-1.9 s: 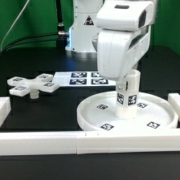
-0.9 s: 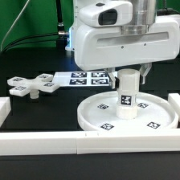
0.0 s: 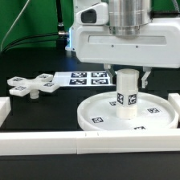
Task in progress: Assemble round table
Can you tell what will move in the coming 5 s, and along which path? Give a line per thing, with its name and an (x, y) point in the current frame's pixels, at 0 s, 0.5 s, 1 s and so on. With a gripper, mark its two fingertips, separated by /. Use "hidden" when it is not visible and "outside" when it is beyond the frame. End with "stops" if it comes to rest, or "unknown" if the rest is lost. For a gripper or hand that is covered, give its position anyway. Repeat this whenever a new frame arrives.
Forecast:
gripper: (118, 85)/(138, 87) (118, 84)/(140, 88) (109, 77)/(141, 78) (108, 76)/(140, 77) (103, 73)/(134, 73) (71, 70)/(100, 67) (66, 71)/(95, 67) (37, 73)/(65, 69) (35, 74)/(63, 71) (15, 76)/(42, 73) (15, 78)/(42, 76)

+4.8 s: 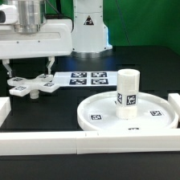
white cylindrical table leg: (128, 94) (128, 94) (128, 94) (128, 94) (128, 94) (128, 94) (128, 94) (128, 94) (129, 93) (131, 89) (127, 93)
white cross-shaped table base: (33, 85) (33, 85) (33, 85) (33, 85) (33, 85) (50, 80) (70, 75) (90, 69) (92, 67) (97, 60) (91, 58)
gripper: (14, 77)/(42, 74) (17, 79)/(44, 77) (16, 82)/(44, 79) (15, 85)/(43, 82) (16, 88)/(43, 85) (21, 87)/(39, 85) (46, 79)/(65, 77) (77, 71)/(98, 70) (87, 66)/(109, 65) (88, 60)/(109, 59) (74, 62)/(95, 61)

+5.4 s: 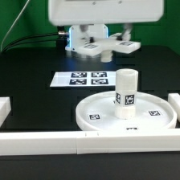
white cross-shaped table base: (107, 47) (114, 50) (118, 56) (129, 56) (133, 56) (129, 58) (128, 63) (129, 64) stops
gripper: (96, 47)/(119, 46) (99, 49)/(121, 48) (103, 58)/(125, 56) (123, 56)/(145, 54) (120, 58)/(141, 56) (116, 60)/(137, 58) (116, 66)/(137, 65) (116, 67)/(137, 65) (116, 67)/(137, 65) (115, 66)/(139, 66) (117, 65)/(140, 67)

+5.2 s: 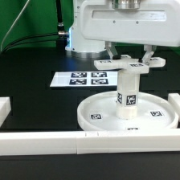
gripper: (119, 65)/(140, 68) (123, 64)/(137, 69) (126, 64)/(132, 70) (127, 64)/(132, 70) (128, 51)/(138, 56) (123, 49)/(149, 52) (120, 50)/(152, 51) (117, 49)/(152, 46) (117, 50)/(148, 46) (121, 52)/(140, 46) (129, 55)/(134, 48)

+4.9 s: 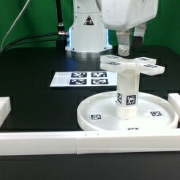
white cross-shaped table base: (131, 66) (131, 66) (131, 66) (130, 66) (129, 66) (128, 66) (127, 66) (129, 66) stops
gripper: (126, 54)/(135, 47) (132, 56)/(129, 49) (132, 63)/(128, 56) (130, 67)/(126, 59) (128, 70)/(124, 62) (126, 69)/(125, 63) (118, 68)/(129, 64) (117, 67)/(139, 65) (117, 66)/(140, 67) (118, 65)/(139, 68) (122, 65)/(135, 69)

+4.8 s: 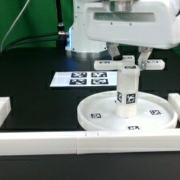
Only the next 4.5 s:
gripper: (120, 65)/(137, 69) (124, 64)/(133, 70) (125, 56)/(138, 63) (126, 52)/(141, 58) (123, 51)/(154, 54) (118, 54)/(153, 53) (117, 56)/(149, 51) (120, 57)/(144, 51) (127, 56)/(139, 50) (134, 57)/(134, 51)

